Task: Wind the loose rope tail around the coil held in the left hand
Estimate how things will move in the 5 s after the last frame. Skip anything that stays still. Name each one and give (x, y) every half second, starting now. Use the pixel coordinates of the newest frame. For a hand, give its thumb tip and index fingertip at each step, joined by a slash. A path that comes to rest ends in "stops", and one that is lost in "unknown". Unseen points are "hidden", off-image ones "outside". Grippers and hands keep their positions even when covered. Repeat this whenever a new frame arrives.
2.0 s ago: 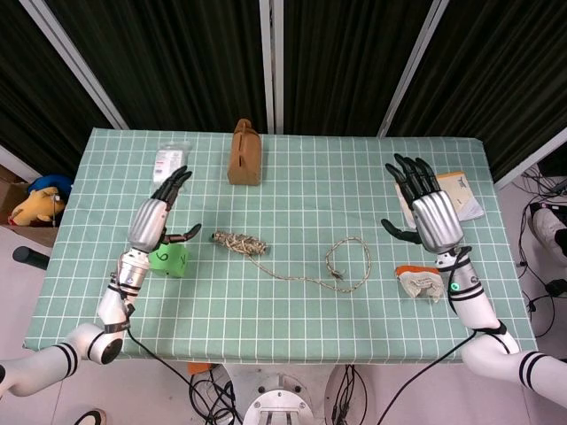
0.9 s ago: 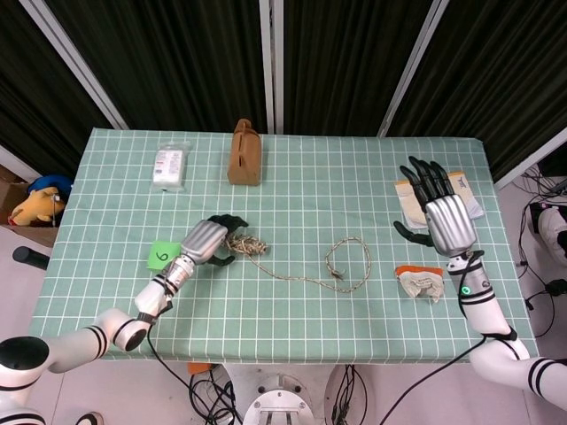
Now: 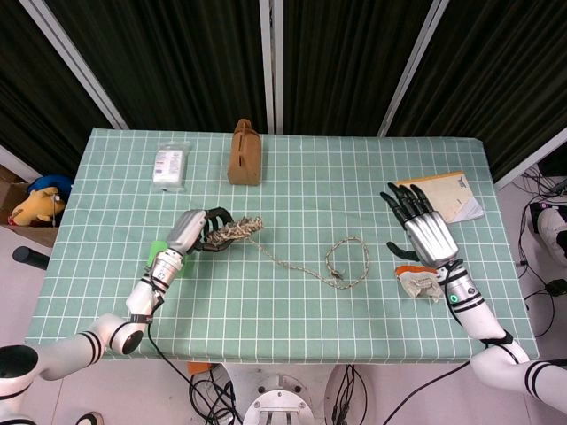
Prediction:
beige rope coil with tail: (238, 230) (227, 228) (225, 226) (224, 227) (224, 228) (223, 228) (223, 228) (221, 227) (224, 219) (248, 224) (275, 233)
left robot hand: (229, 243)/(232, 226) (219, 239)/(219, 221) (216, 237)/(216, 219) (216, 237)/(216, 220) (217, 238)/(217, 221) (216, 239)/(216, 222) (216, 239)/(216, 222) (214, 238)/(214, 221) (216, 231)/(216, 214) (239, 237)/(240, 218) (268, 245)/(270, 225)
right robot hand: (388, 243)/(381, 193) (360, 270)/(344, 240) (352, 271)/(325, 247) (339, 273)/(317, 253) (330, 272)/(315, 256) (327, 272)/(314, 257) (325, 271)/(314, 258) (324, 266)/(314, 254) (327, 247)/(324, 238) (327, 191)/(327, 184) (273, 162)/(274, 155)

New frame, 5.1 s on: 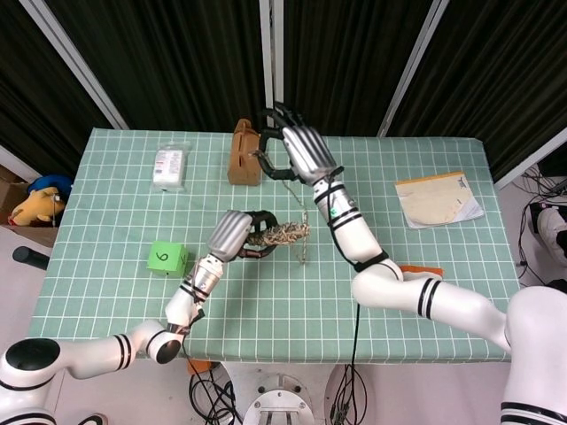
beige rope coil with tail: (281, 235) (248, 196) (220, 182) (196, 172) (203, 180) (239, 217) (272, 251) (272, 236) (254, 208) (232, 178) (234, 182)
left robot hand: (274, 246)/(276, 227) (246, 211)/(241, 191) (219, 199)/(211, 180) (194, 190)/(187, 173) (198, 200)/(192, 180) (229, 233)/(228, 210) (263, 263)/(266, 240) (269, 249)/(268, 226) (256, 223)/(250, 201) (230, 196)/(223, 176) (230, 201)/(223, 181)
right robot hand: (260, 158)/(261, 151) (236, 191)/(236, 181) (275, 208)/(277, 199) (350, 238)/(352, 228) (412, 242)/(415, 233) (401, 221)/(404, 212) (325, 198)/(327, 189) (263, 205)/(264, 195) (242, 224)/(242, 215) (293, 250)/(295, 240) (356, 253)/(357, 243)

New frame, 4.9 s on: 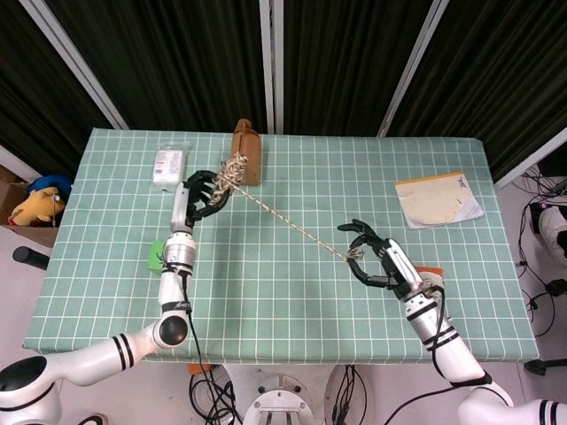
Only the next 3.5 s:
beige rope coil with tail: (230, 176) (249, 204) (266, 228) (281, 241) (276, 235) (267, 217) (259, 201) (256, 197)
left robot hand: (227, 196)/(220, 177) (242, 221)/(238, 198) (259, 242)/(257, 218) (274, 253)/(276, 231) (273, 249)/(271, 226) (262, 234)/(260, 211) (254, 219)/(250, 195) (252, 213)/(246, 190)
right robot hand: (351, 260)/(353, 250) (374, 226)/(377, 217) (340, 201)/(344, 192) (279, 197)/(282, 188) (248, 219)/(250, 208) (247, 239)/(246, 228) (262, 245)/(260, 236) (284, 260)/(282, 252)

